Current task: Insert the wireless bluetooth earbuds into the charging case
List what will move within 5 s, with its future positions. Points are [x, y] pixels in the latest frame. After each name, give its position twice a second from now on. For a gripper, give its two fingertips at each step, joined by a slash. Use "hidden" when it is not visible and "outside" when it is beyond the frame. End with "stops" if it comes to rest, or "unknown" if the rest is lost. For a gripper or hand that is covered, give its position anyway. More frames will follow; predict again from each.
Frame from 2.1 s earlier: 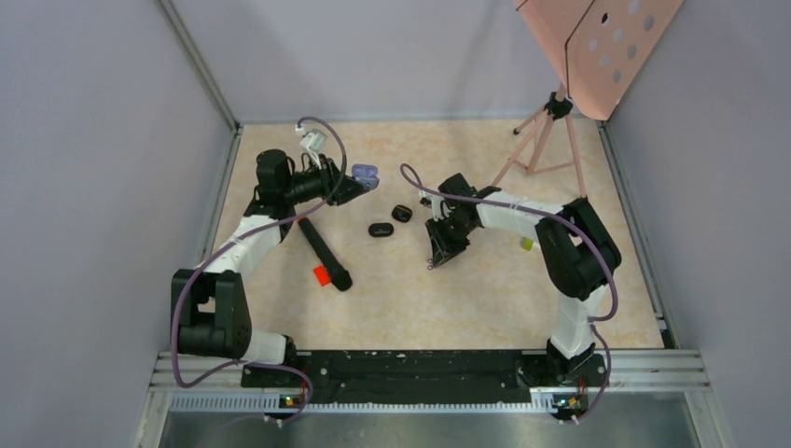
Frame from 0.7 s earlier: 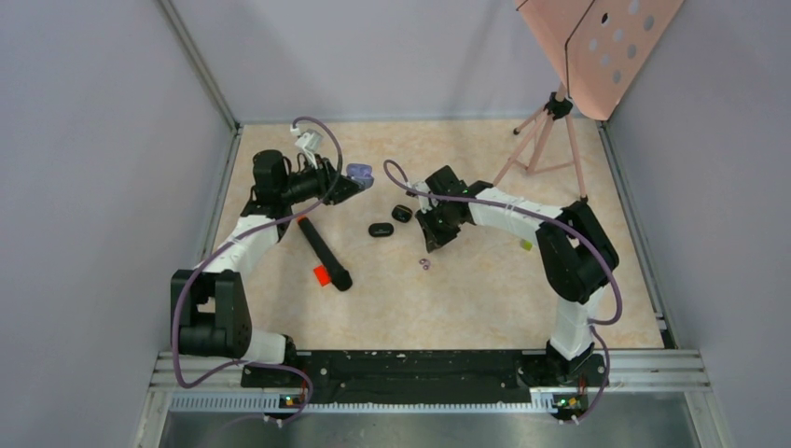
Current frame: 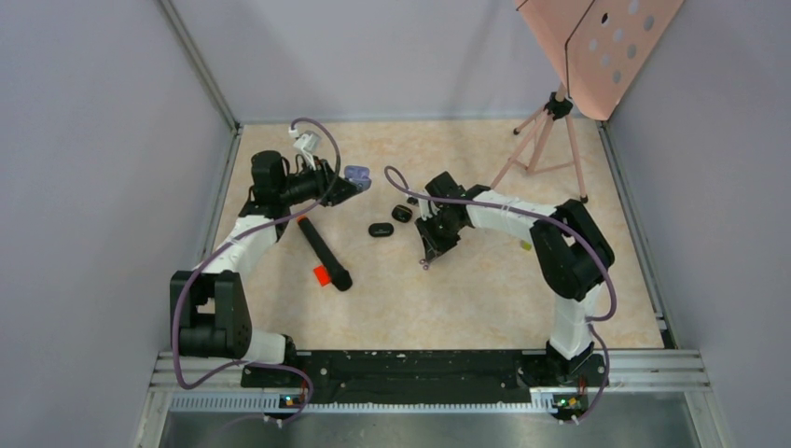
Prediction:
robot's right gripper: [428, 260]/[431, 258] [426, 263]/[429, 261] [419, 266]/[422, 264] [423, 259]/[423, 259] [431, 220]/[433, 217] [424, 248]/[427, 241] [423, 260]/[424, 250] [422, 264]/[422, 256] stops

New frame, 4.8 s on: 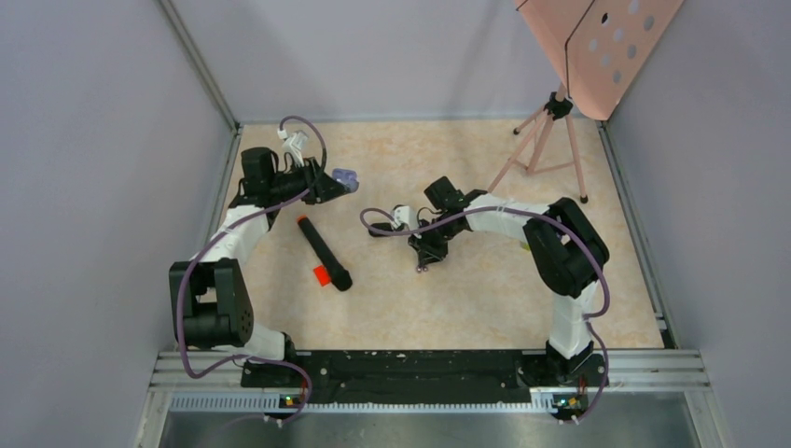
lavender charging case: [345, 179] [345, 179] [347, 175] [397, 185] [397, 171] [396, 166] [396, 164] [397, 162] [396, 162] [394, 170] [398, 190]
small purple earbud: [421, 269] [419, 269] [425, 243] [413, 158] [396, 166] [392, 162] [392, 161] [392, 162] [391, 163] [391, 173] [395, 192]
robot's left gripper: [344, 189]/[348, 189] [343, 189]/[348, 188] [346, 184]/[350, 184] [393, 193]/[396, 198] [395, 180]/[399, 187] [396, 174]/[399, 181] [396, 173]/[399, 181] [396, 170]/[399, 177] [394, 170]/[397, 177] [392, 175]/[396, 183] [396, 195]/[397, 205]
robot's right gripper: [420, 265]/[420, 261] [418, 266]/[418, 265] [424, 239]/[424, 238] [416, 150]/[416, 149] [400, 155]/[401, 154] [398, 152]/[399, 151] [393, 153]/[394, 152] [392, 154]/[393, 154] [391, 159]/[394, 156] [395, 178]/[403, 162] [389, 181]/[401, 152]

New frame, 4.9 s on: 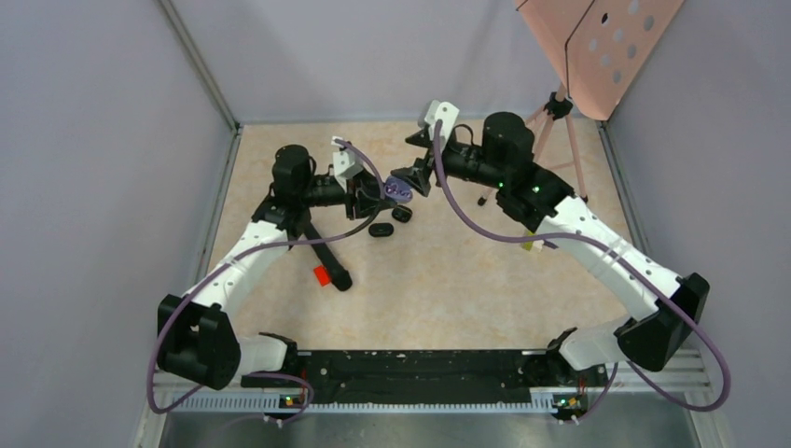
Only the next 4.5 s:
lavender charging case: [398, 189] [398, 192] [398, 193] [397, 191] [397, 189] [400, 199] [401, 241] [407, 262] stops
robot's left gripper: [395, 192]/[397, 202] [396, 196]/[397, 207] [396, 196]/[397, 207] [395, 196]/[397, 206] [396, 193]/[398, 204] [394, 187]/[398, 193] [398, 250]/[401, 252] [392, 248]/[405, 257] [333, 154]/[364, 166] [301, 134]/[338, 140]
robot's right gripper: [392, 170]/[405, 141] [390, 196]/[400, 168] [393, 192]/[404, 167] [390, 195]/[400, 171] [395, 200]/[404, 175] [416, 196]/[425, 169] [462, 224]/[480, 204] [462, 221]/[481, 200] [459, 171]/[488, 156] [471, 146]/[505, 136]

